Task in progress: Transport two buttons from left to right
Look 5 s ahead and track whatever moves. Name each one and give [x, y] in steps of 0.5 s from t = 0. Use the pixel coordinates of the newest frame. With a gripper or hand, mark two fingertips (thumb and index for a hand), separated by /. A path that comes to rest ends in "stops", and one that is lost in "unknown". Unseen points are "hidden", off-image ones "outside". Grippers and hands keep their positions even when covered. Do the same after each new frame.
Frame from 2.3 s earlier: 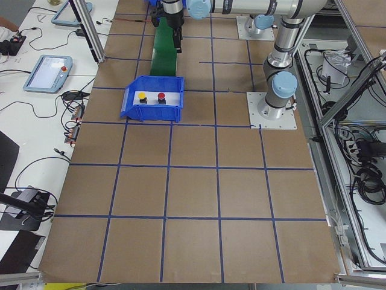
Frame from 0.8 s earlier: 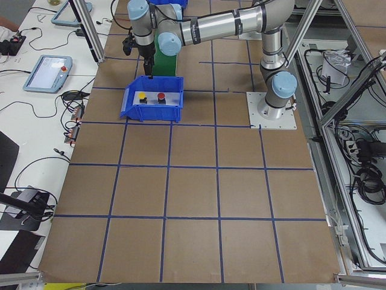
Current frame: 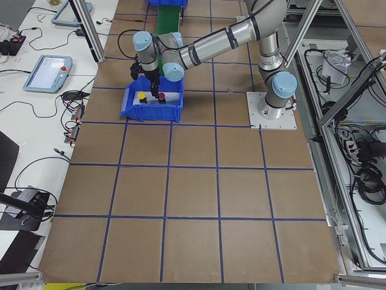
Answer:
red push button: [162, 98] [162, 98] [161, 97] [156, 85] [152, 74] [152, 64] [155, 62] [158, 64] [159, 63] [160, 62] hidden
robot's left gripper: [158, 98]/[159, 85] [160, 102]/[161, 90] [161, 101]/[161, 93] [157, 96]/[157, 91] [149, 77]/[150, 71] [151, 62]/[152, 56] [154, 65]/[155, 60] [158, 66]/[159, 62] [155, 65]/[158, 53] [143, 78]/[145, 65] [139, 94]/[143, 81]

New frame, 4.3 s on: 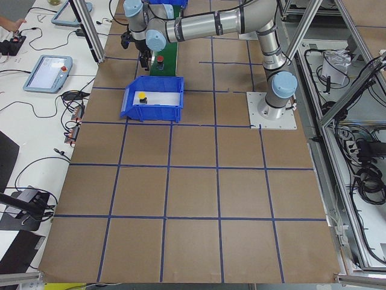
red push button: [160, 62] hidden hidden hidden hidden hidden [161, 53] [161, 51] [162, 50] stops
yellow push button: [142, 98] [142, 98] [142, 98] [142, 98] [142, 97] [146, 81] [151, 64] [156, 61] [159, 62] stops
robot's left gripper: [148, 70]/[150, 58] [141, 87]/[144, 74] [138, 99]/[142, 86] [140, 103]/[144, 91] [142, 101]/[143, 96] [142, 91]/[144, 86] [150, 69]/[151, 64] [157, 62]/[158, 58] [159, 67]/[159, 63] [159, 69]/[159, 63] [154, 67]/[154, 56]
robot's right gripper: outside outside outside outside [179, 2]/[166, 0] [179, 4]/[167, 3] stops

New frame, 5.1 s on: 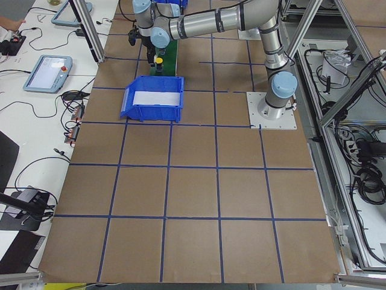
red push button: [162, 47] [162, 46] [162, 44] [162, 43] [163, 41] [163, 40] [163, 38] [163, 37] [163, 35] stops
yellow push button: [159, 64] [159, 63] [160, 61] [160, 59] [160, 58] [160, 56] [161, 54] [161, 53] [161, 52] stops
robot's left gripper: [153, 66]/[153, 54] [152, 60]/[153, 48] [164, 50]/[164, 38] [168, 46]/[169, 34] [169, 47]/[170, 35] stops

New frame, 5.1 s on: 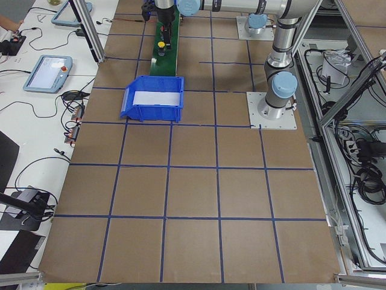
yellow push button: [162, 48] [162, 47] [162, 45] [162, 43] [162, 42] [162, 40] [162, 39] [162, 37] [163, 36] stops
human hand: [21, 22]/[22, 26] [20, 26]/[20, 30] [19, 30]/[18, 33] stops

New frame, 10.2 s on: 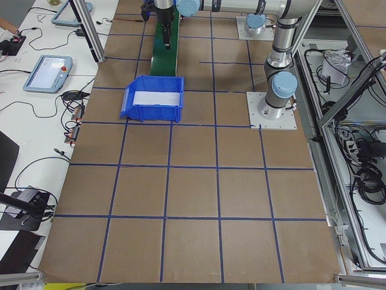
robot's right gripper: outside outside outside outside outside outside outside outside [169, 4]/[157, 4] [170, 7]/[158, 7] [171, 8]/[159, 8]

